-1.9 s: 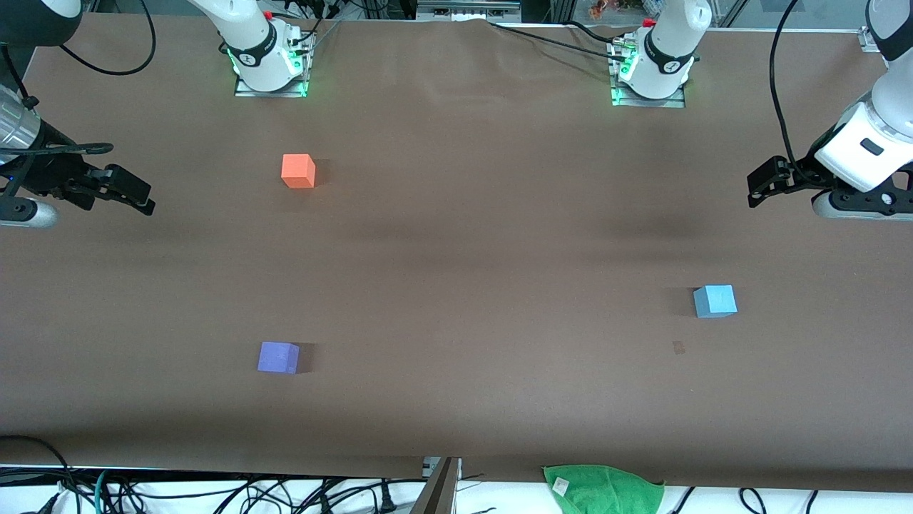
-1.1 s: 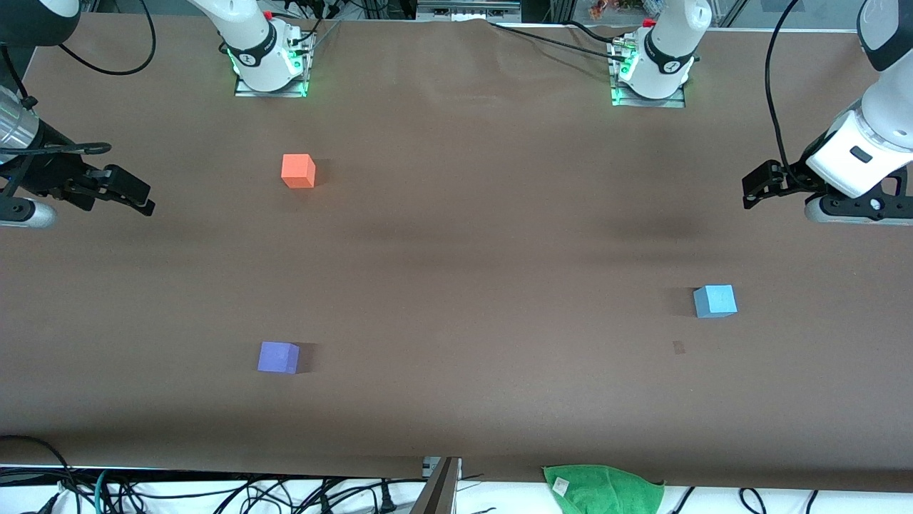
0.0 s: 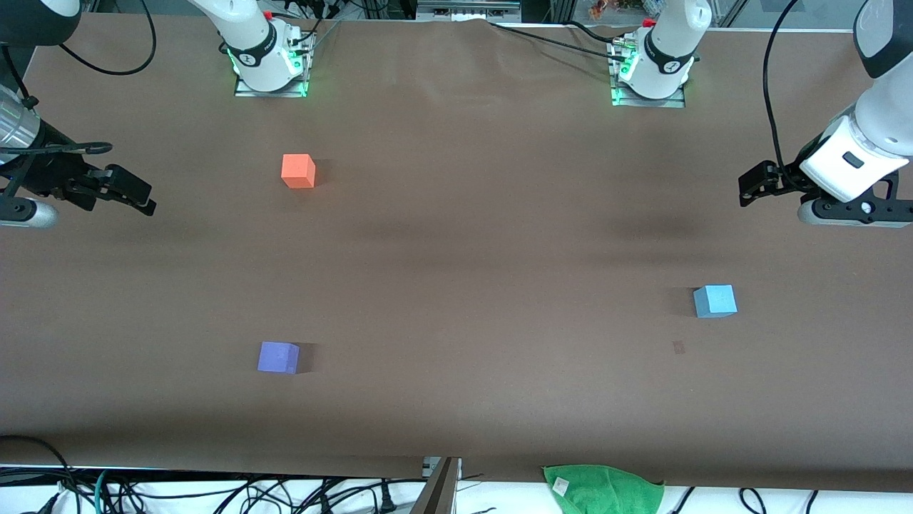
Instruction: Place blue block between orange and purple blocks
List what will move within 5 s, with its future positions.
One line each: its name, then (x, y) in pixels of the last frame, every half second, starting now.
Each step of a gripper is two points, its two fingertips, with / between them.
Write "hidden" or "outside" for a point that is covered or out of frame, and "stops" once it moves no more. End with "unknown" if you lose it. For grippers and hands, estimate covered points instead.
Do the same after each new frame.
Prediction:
robot's left gripper: (743, 201)/(799, 203) (741, 197)/(796, 199) (739, 206)/(791, 206) (752, 243)/(799, 238) (716, 298)/(758, 295) (703, 304)/(745, 306) (698, 298)/(738, 302) (697, 299)/(722, 301) (709, 315)/(735, 318) (645, 308)/(671, 314) (503, 263)/(527, 268)

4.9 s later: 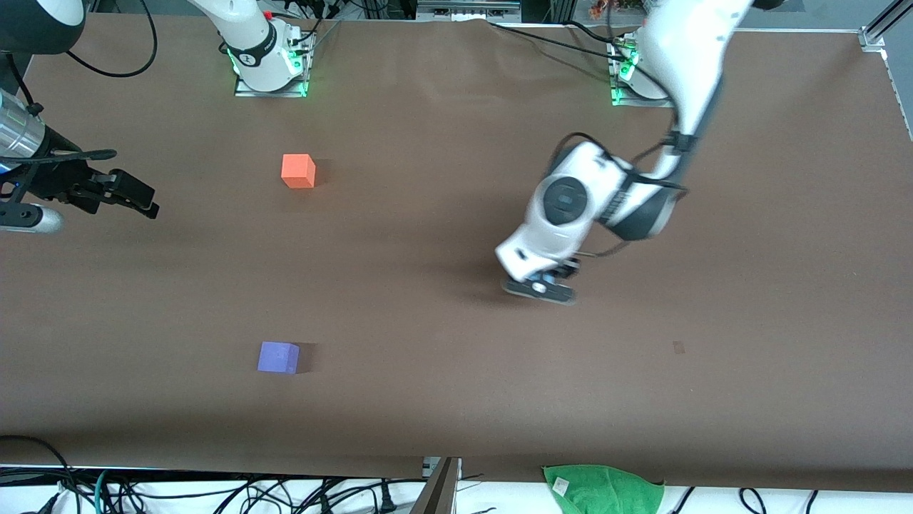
light blue block: hidden (484, 278) (460, 265) (457, 263) (455, 262) (455, 261) (455, 261) (455, 261) (455, 264) (423, 270) (368, 279)
robot's left gripper: (519, 267)/(543, 273) (474, 269)/(496, 274) (449, 256)/(471, 261) (430, 258)/(468, 258) (497, 263)/(542, 259) (571, 257)/(621, 260) (653, 236)/(711, 236) (722, 194)/(781, 197) (726, 171)/(788, 176) (749, 189)/(810, 191) (753, 194)/(813, 194)
robot's right gripper: (99, 209)/(153, 213) (95, 211)/(148, 217) (96, 216)/(149, 222) (108, 226)/(159, 232) (139, 236)/(188, 241) (240, 247)/(286, 253) (383, 256)/(420, 269) (439, 250)/(473, 263) (441, 258)/(475, 269) (440, 260)/(472, 271) (415, 269)/(438, 274)

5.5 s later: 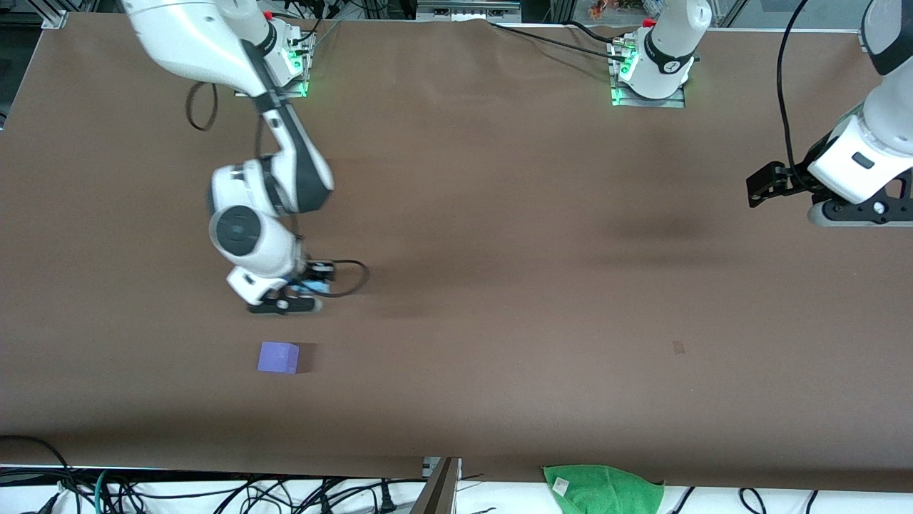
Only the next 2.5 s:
light blue block: (311, 287) (294, 262) stops
robot's left gripper: (752, 202)/(810, 202) (746, 209)/(802, 209) (747, 212)/(804, 212) (745, 215)/(800, 215) stops
robot's right gripper: (300, 280)/(324, 280) (276, 255)/(299, 254) (279, 257)/(302, 256) (272, 258)/(308, 257) (255, 252)/(295, 251) (176, 206)/(224, 205)

